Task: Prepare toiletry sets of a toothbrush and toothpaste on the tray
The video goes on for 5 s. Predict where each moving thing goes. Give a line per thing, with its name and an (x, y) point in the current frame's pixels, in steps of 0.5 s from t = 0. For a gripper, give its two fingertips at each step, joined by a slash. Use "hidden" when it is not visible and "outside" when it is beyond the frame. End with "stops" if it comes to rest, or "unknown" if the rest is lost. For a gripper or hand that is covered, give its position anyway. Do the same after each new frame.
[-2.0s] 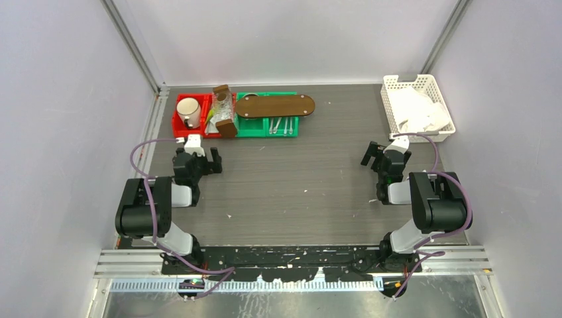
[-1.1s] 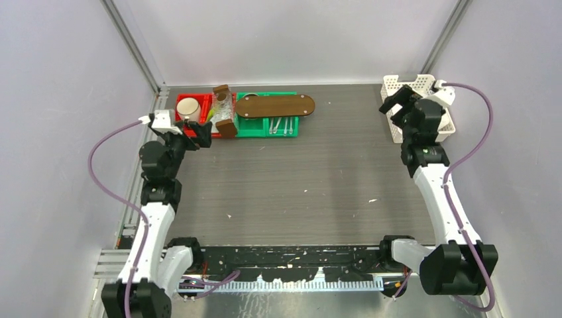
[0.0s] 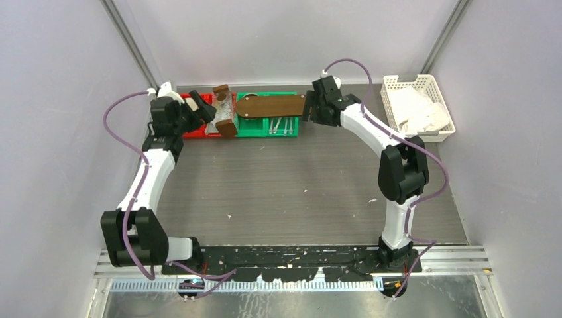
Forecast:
oval wooden tray: (275, 106) (275, 106) (275, 106) (275, 106) (273, 106) (272, 106) (282, 103) (297, 129) (295, 174) (286, 176) (286, 179)
robot's left gripper: (194, 119)/(214, 109) (174, 128)/(197, 117) (170, 128)/(194, 116) (174, 132)/(197, 120) (176, 136)/(199, 125) (177, 139)/(200, 127) (175, 139)/(199, 128) (172, 139)/(196, 128) (172, 142)/(196, 130) (173, 147)/(197, 135) (172, 148)/(196, 136)
robot's right gripper: (305, 118)/(324, 122) (293, 126)/(310, 129) (327, 97)/(331, 110) (316, 97)/(315, 109) (303, 95)/(303, 104) (298, 102)/(298, 104) (314, 101)/(314, 103) (325, 128)/(325, 130) (324, 172)/(324, 174) (314, 174)/(314, 176) (314, 168)/(316, 181)

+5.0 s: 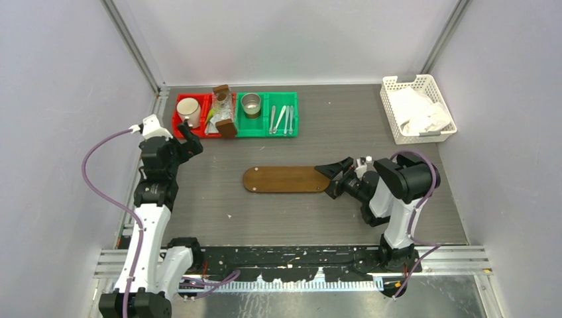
robot's left gripper: (172, 148)/(196, 136) (178, 148)/(201, 136) (177, 147)/(201, 135) (176, 148)/(200, 137) (179, 153)/(202, 141) (179, 154)/(202, 142) (181, 146)/(204, 134) (168, 129)/(184, 120) (168, 132)/(183, 123) (163, 134)/(181, 124) (165, 140)/(183, 128)
robot's right gripper: (316, 169)/(318, 183) (320, 162)/(326, 177) (320, 160)/(327, 175) (313, 157)/(324, 176) (310, 161)/(322, 180) (329, 193)/(344, 214) (308, 134)/(327, 141) (297, 128)/(312, 127) (297, 112)/(312, 111) (286, 113)/(300, 112) (291, 119)/(299, 118)

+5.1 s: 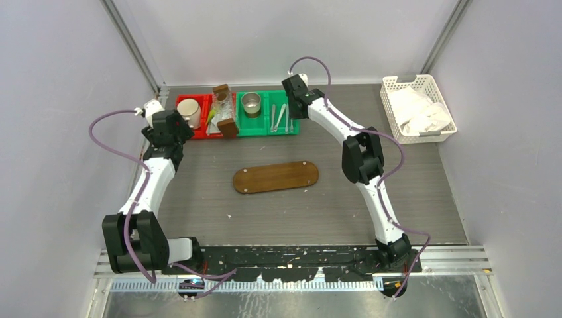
clear rack with wooden ends: (225, 112) (245, 113) (261, 113) (266, 112) (264, 115) (261, 120) stops
row of red and green bins: (237, 115) (257, 117) (271, 117) (276, 117) (274, 120) (272, 124) stops
white mug: (189, 113) (209, 114) (224, 114) (229, 111) (227, 115) (224, 122) stops
metal cup: (252, 105) (272, 106) (286, 107) (292, 107) (290, 110) (286, 113) stops
white toothbrushes: (283, 119) (302, 121) (317, 123) (321, 124) (320, 126) stops
yellow-green toothpaste tube: (212, 113) (233, 114) (247, 114) (253, 112) (250, 116) (248, 122) stops
white toothpaste tubes: (221, 119) (241, 120) (256, 120) (261, 119) (260, 122) (257, 127) stops
robot's left gripper: (166, 140)/(183, 129) (167, 144)/(185, 133) (172, 144)/(190, 132) (178, 144)/(196, 133) (187, 135)/(205, 126) (197, 136)/(213, 129) (190, 128)/(207, 120) (197, 135)/(218, 126) (215, 129)/(227, 124) (224, 117)/(237, 112) (232, 104)/(244, 102)
robot's right gripper: (296, 117)/(297, 117) (307, 120)/(311, 120) (336, 122)/(340, 122) (336, 124)/(339, 124) (334, 126)/(337, 126) (331, 128)/(336, 127) (326, 120)/(348, 119) (290, 111)/(306, 111) (282, 115)/(290, 121) (267, 108)/(280, 109) (283, 120)/(297, 119)

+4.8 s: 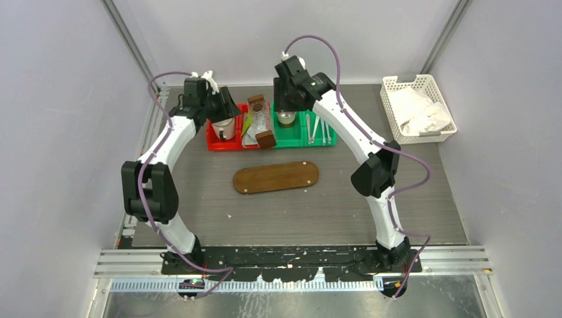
robot's left gripper: (229, 115)/(240, 112) (241, 105)/(254, 107) (255, 110)/(265, 117) (258, 107)/(270, 119) (257, 114)/(266, 127) (256, 117)/(265, 129) (253, 114)/(264, 129) (259, 107)/(268, 122) (264, 113)/(271, 125) (261, 112)/(269, 123) (266, 116)/(278, 126)
robot's right gripper: (277, 108)/(292, 108) (286, 138)/(300, 137) (318, 132)/(333, 134) (311, 142)/(326, 144) (308, 148)/(322, 149) (305, 150)/(319, 151) (302, 153)/(316, 154) (301, 155)/(314, 156) (301, 155)/(314, 155) (299, 138)/(323, 140) (319, 139)/(345, 143)

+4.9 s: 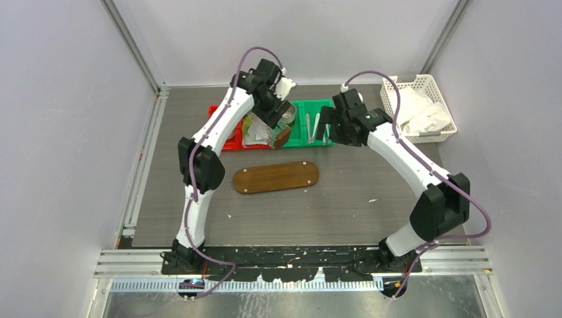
clear rack with wooden ends: (267, 125) (272, 138) (267, 156) (277, 165) (279, 168) (278, 168) (273, 170) stops
robot's left gripper: (263, 116)/(274, 126) (263, 128)/(281, 134) (261, 151)/(279, 149) (269, 164)/(285, 161) (271, 166)/(288, 162) (270, 166)/(286, 163) (265, 168)/(282, 165) (268, 167)/(284, 164) (266, 169)/(286, 165) (264, 169)/(284, 167) (264, 171)/(284, 170)
robot's right gripper: (318, 138)/(344, 142) (325, 141)/(352, 146) (332, 153)/(359, 159) (333, 165)/(360, 171) (333, 167)/(360, 173) (332, 168)/(358, 174) (330, 169)/(355, 174) (328, 170)/(353, 175) (326, 172)/(351, 177) stops

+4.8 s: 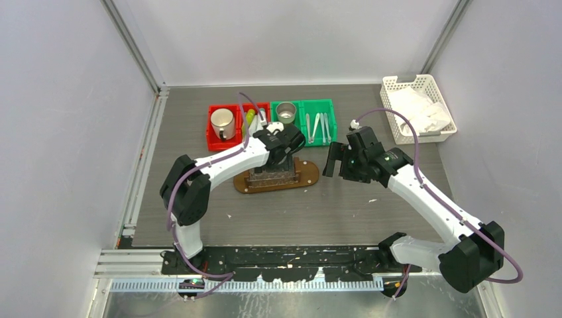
robot's left gripper: (263, 170)/(283, 169) (264, 171)/(290, 170) (264, 172)/(286, 170) (266, 171)/(284, 170) (265, 170)/(286, 168) (259, 157)/(283, 155) (211, 156)/(237, 147) (212, 144)/(236, 136) (210, 130)/(229, 124) stops
robot's right gripper: (324, 173)/(349, 178) (324, 175)/(349, 179) (323, 175)/(348, 179) (322, 176)/(347, 180) (319, 178)/(344, 181) (319, 177)/(344, 180) (320, 148)/(333, 150) (306, 116)/(318, 118) (294, 115)/(306, 116) (288, 111)/(297, 114) (290, 119)/(291, 119)

